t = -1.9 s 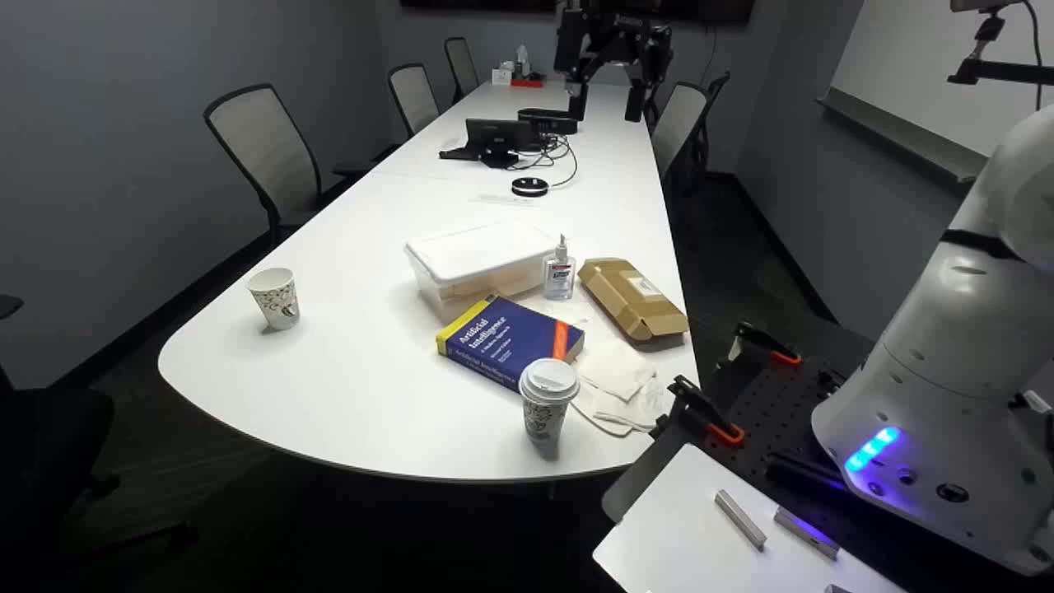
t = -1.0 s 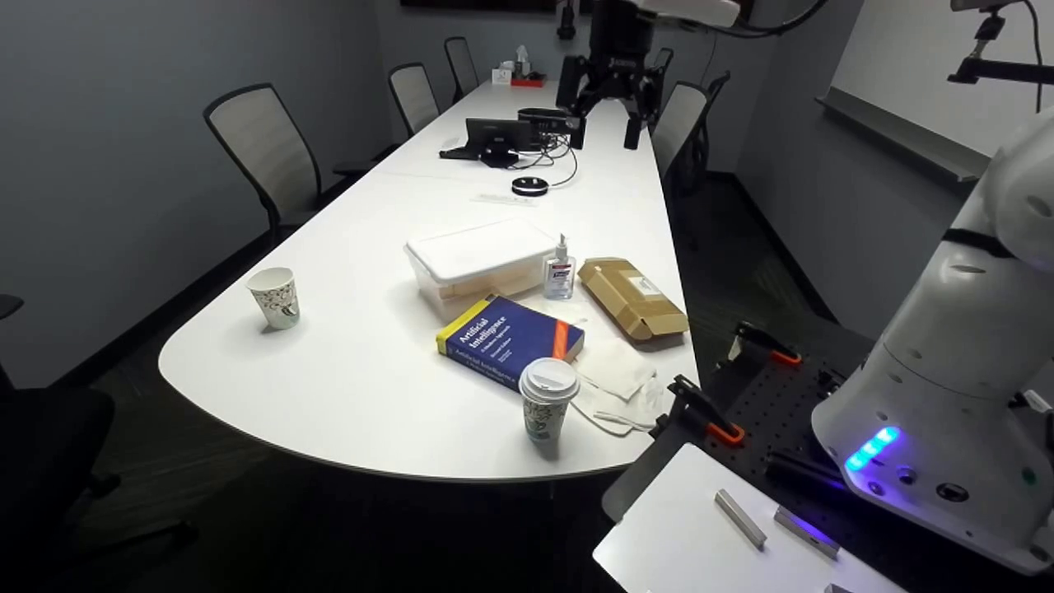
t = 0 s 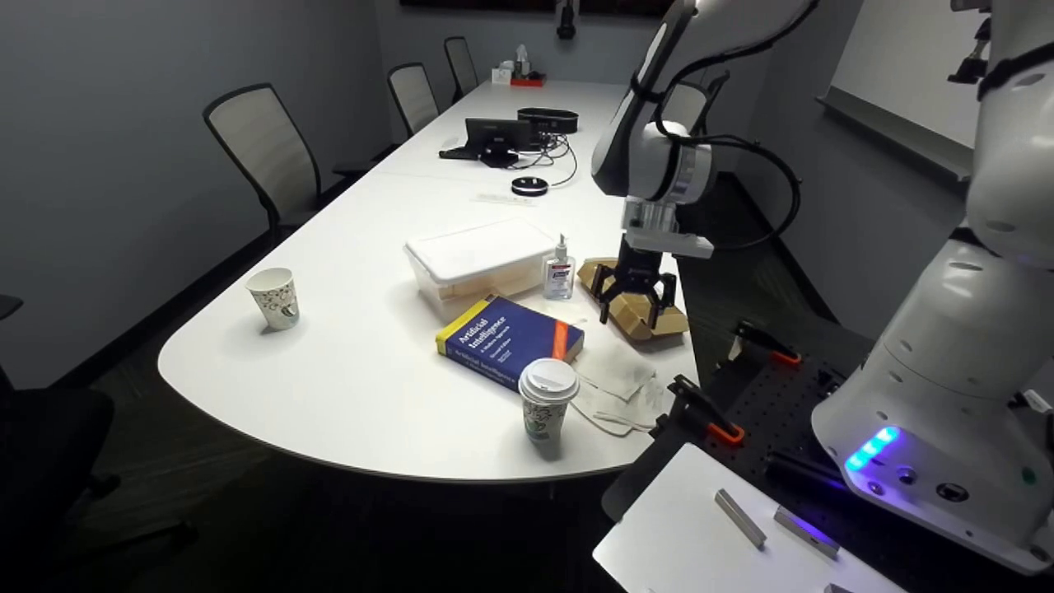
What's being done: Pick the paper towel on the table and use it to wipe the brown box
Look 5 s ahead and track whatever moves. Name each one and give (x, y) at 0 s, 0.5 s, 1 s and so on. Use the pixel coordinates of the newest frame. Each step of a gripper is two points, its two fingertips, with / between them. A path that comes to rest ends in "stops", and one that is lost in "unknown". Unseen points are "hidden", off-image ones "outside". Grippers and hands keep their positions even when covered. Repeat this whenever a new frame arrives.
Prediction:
white paper towel: (619, 385) (619, 386) (622, 387) (620, 381) (618, 375) (622, 343) (628, 308) (634, 273) (624, 275) (613, 277) (605, 270)
gripper: (650, 328)/(606, 324) (649, 369)/(606, 364) (642, 383)/(607, 380) (626, 383)/(616, 382) (618, 362)/(618, 362) (635, 307)/(635, 307) (652, 261)/(652, 261) (642, 263)/(642, 263) (634, 272)/(634, 272) (621, 275)/(621, 275) (612, 267)/(612, 267)

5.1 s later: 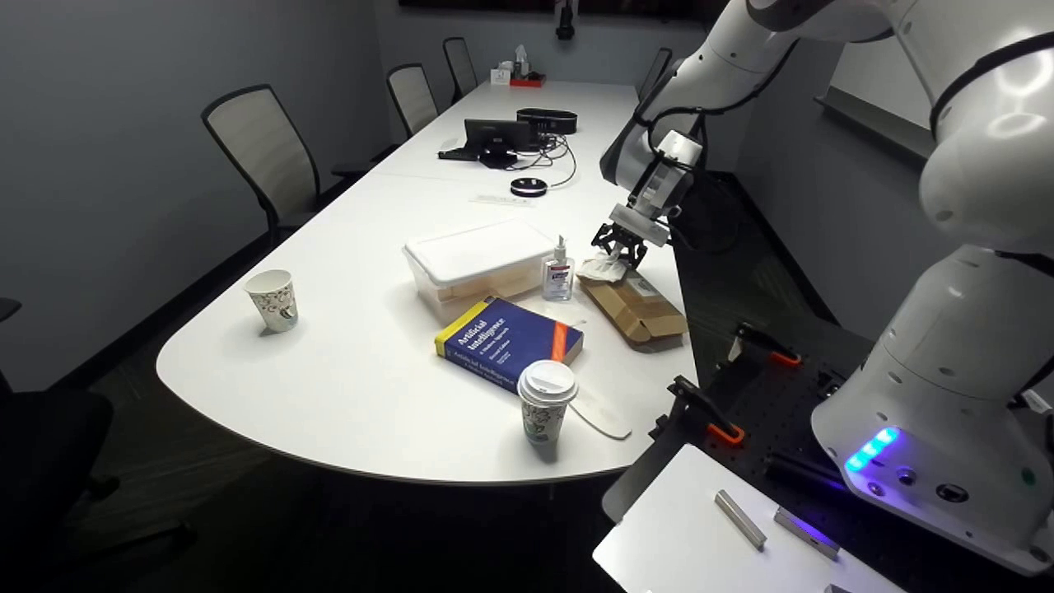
white paper towel: (603, 269) (604, 271) (606, 274) (606, 276) (605, 280) (613, 293) (622, 304) (631, 308) (642, 312) stops
brown cardboard box: (632, 303) (634, 306) (636, 312) (637, 315) (636, 316) (638, 319) stops
gripper: (610, 265)/(610, 265) (611, 270)/(611, 270) (615, 274)/(615, 274) (613, 276)/(613, 276) (615, 278)/(615, 278) (626, 297)/(626, 297) (634, 308)/(634, 308) (639, 312)/(639, 312) (649, 322)/(649, 322) (665, 330)/(665, 330) (678, 338)/(678, 338)

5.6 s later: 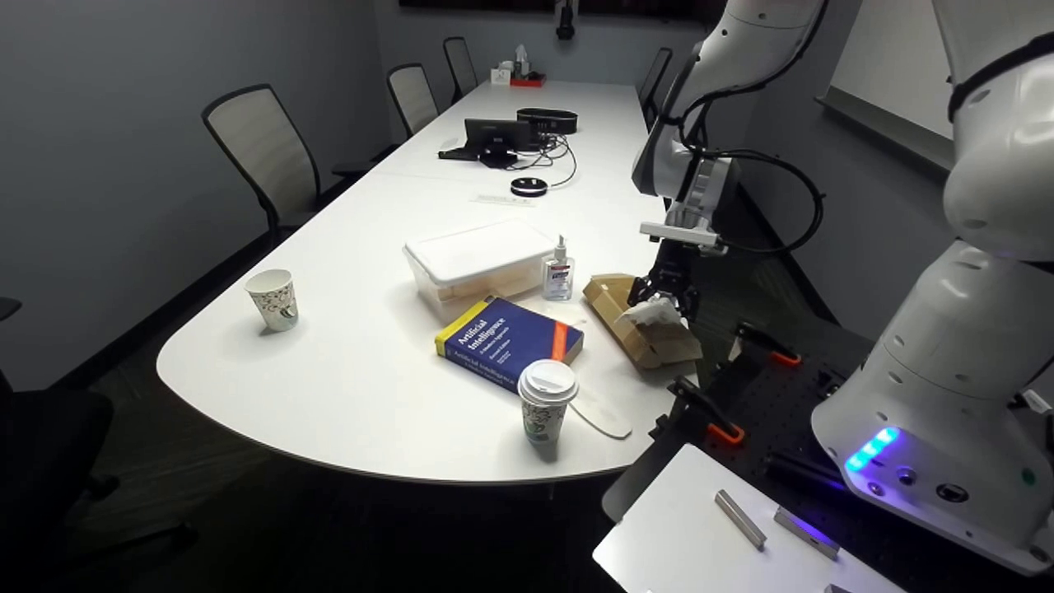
white paper towel: (652, 311) (636, 306) (642, 299) (648, 302) (631, 299) (628, 291) (636, 288) (641, 297) stops
gripper: (656, 331)/(656, 331) (643, 324)/(643, 324) (652, 313)/(652, 313) (657, 320)/(657, 320) (640, 313)/(640, 313) (632, 299)/(632, 299) (646, 296)/(646, 296) (658, 306)/(658, 306) (646, 310)/(646, 310) stops

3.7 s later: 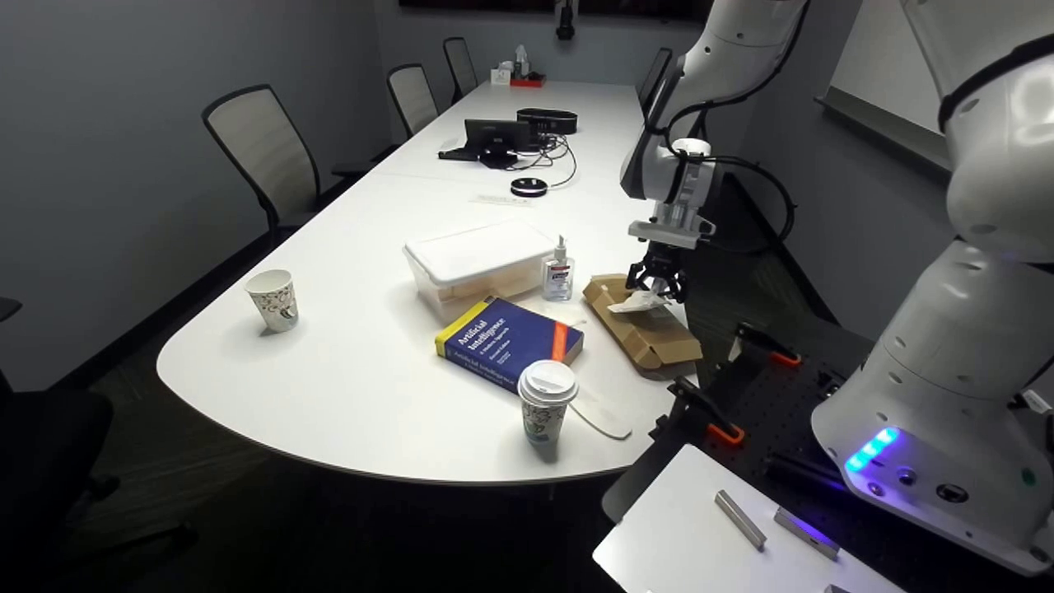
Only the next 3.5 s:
white paper towel: (641, 301) (641, 302) (641, 303) (641, 306) (639, 328) (635, 354) (623, 382) (612, 410)
gripper: (652, 310)/(652, 310) (642, 308)/(642, 308) (645, 305)/(645, 305) (650, 310)/(650, 310) (642, 337)/(642, 337) (642, 358)/(636, 358) (644, 347)/(608, 347) (642, 331)/(594, 329)

